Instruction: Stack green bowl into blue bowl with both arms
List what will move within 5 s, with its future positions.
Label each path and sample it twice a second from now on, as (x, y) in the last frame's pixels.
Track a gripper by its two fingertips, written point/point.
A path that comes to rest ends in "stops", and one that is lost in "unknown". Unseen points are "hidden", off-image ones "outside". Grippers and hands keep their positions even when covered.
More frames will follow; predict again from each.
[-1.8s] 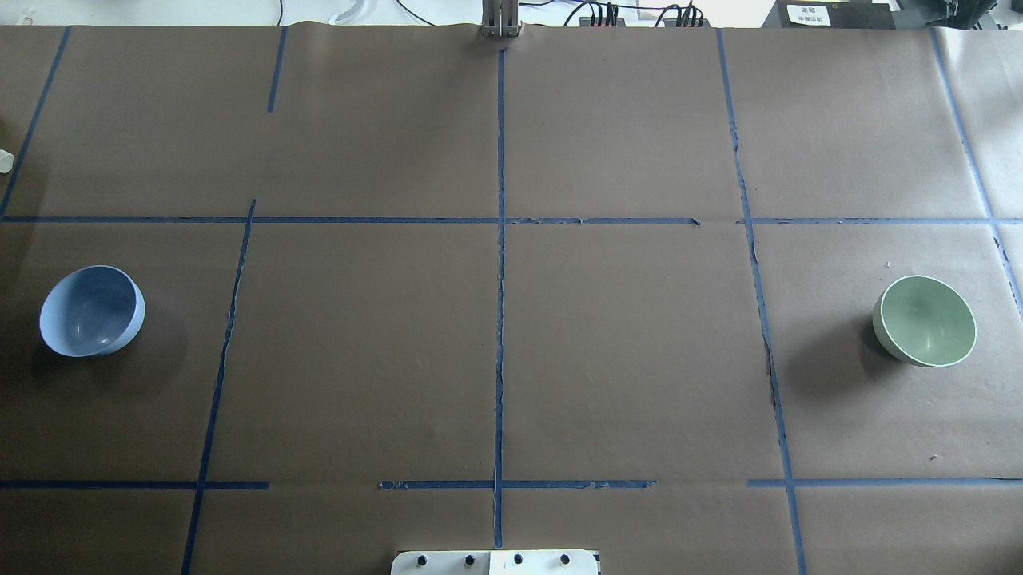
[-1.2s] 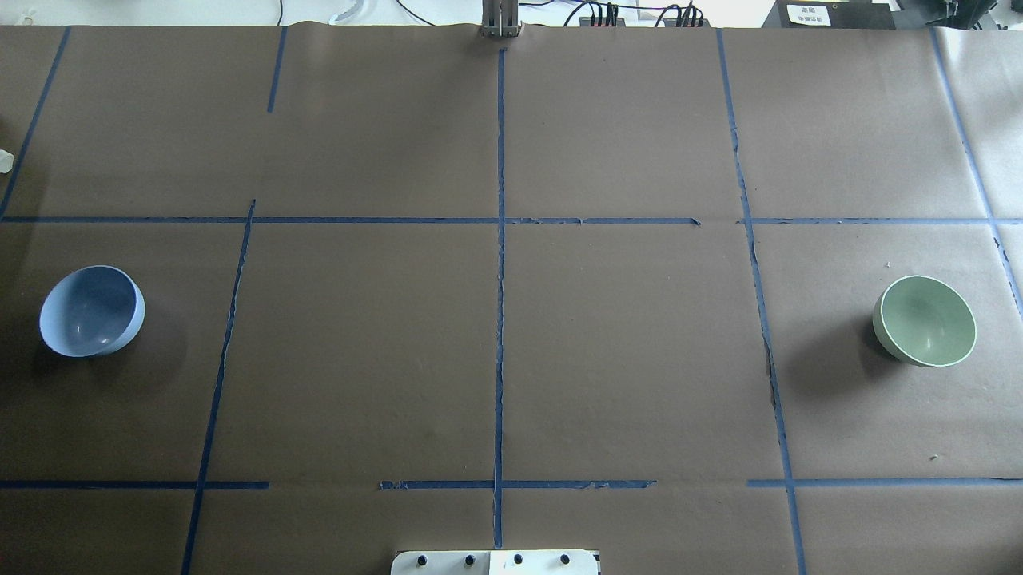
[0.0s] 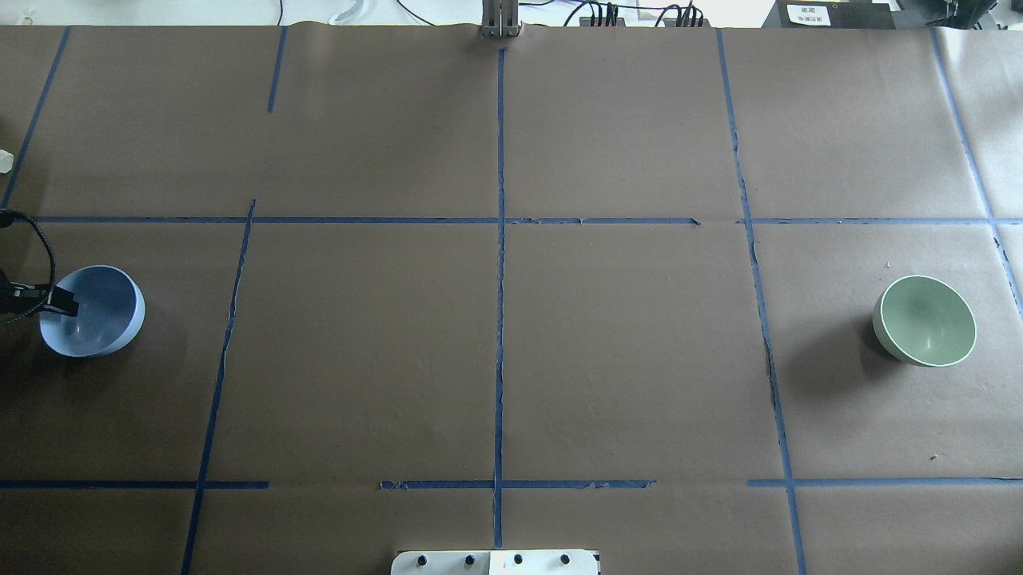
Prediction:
blue bowl: (93, 311) (113, 306) (237, 243) (438, 270) (495, 314) (504, 321) stops
robot's left gripper: (23, 309)/(76, 310) (69, 308)/(72, 308) (187, 255)/(190, 254) (393, 284)/(396, 283) (456, 329)/(459, 329) (446, 332)/(465, 329) (287, 264)/(354, 269) outside/(56, 194) outside outside outside
robot's right gripper: outside outside outside outside outside outside outside outside (948, 233)/(1008, 229) (919, 275)/(973, 271) (942, 308)/(989, 305)

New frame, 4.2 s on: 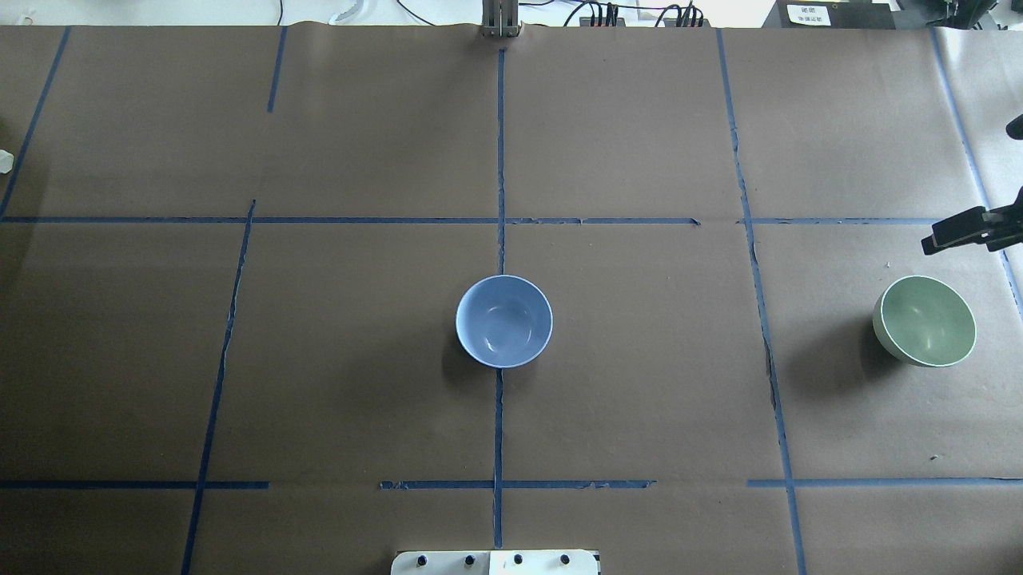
blue bowl: (504, 321) (504, 321) (504, 321) (504, 321) (504, 321) (504, 321) (504, 321) hidden hidden (524, 318) (524, 318)
green bowl: (924, 321) (924, 321) (924, 321) (851, 296) (758, 263) (647, 248) (512, 283) (501, 322) (513, 321) (526, 315) (526, 315)
robot's right gripper: (926, 248)/(985, 245) (927, 286)/(979, 282) (941, 319)/(979, 316) (935, 326)/(940, 325) (861, 288)/(863, 288) (665, 249)/(668, 249) (549, 299)/(553, 300) (539, 333)/(543, 333) (537, 320)/(559, 325) (543, 264)/(602, 278) (642, 212)/(704, 214)

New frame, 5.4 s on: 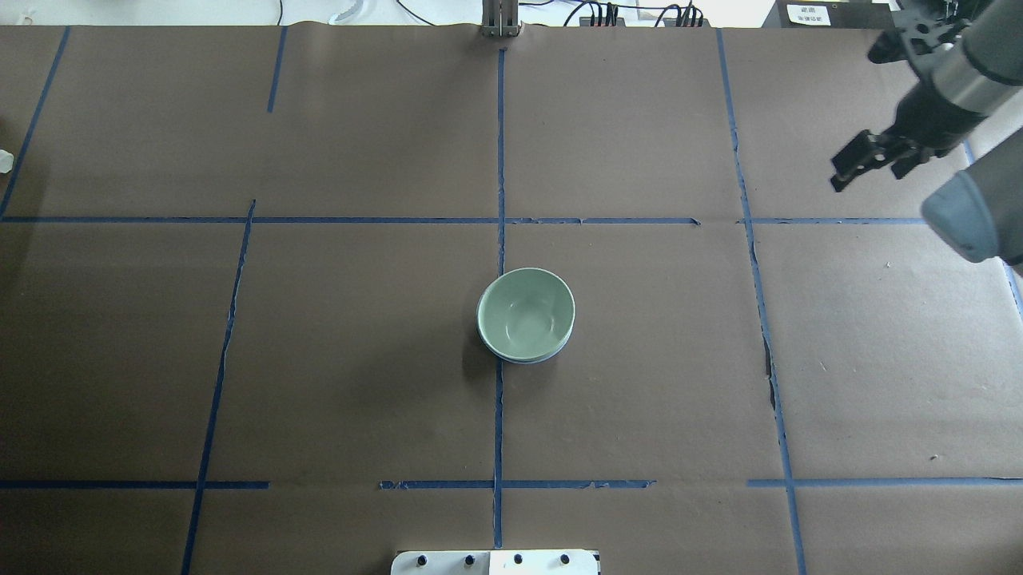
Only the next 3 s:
robot's right gripper: (832, 189)/(888, 177) outside outside outside outside outside outside

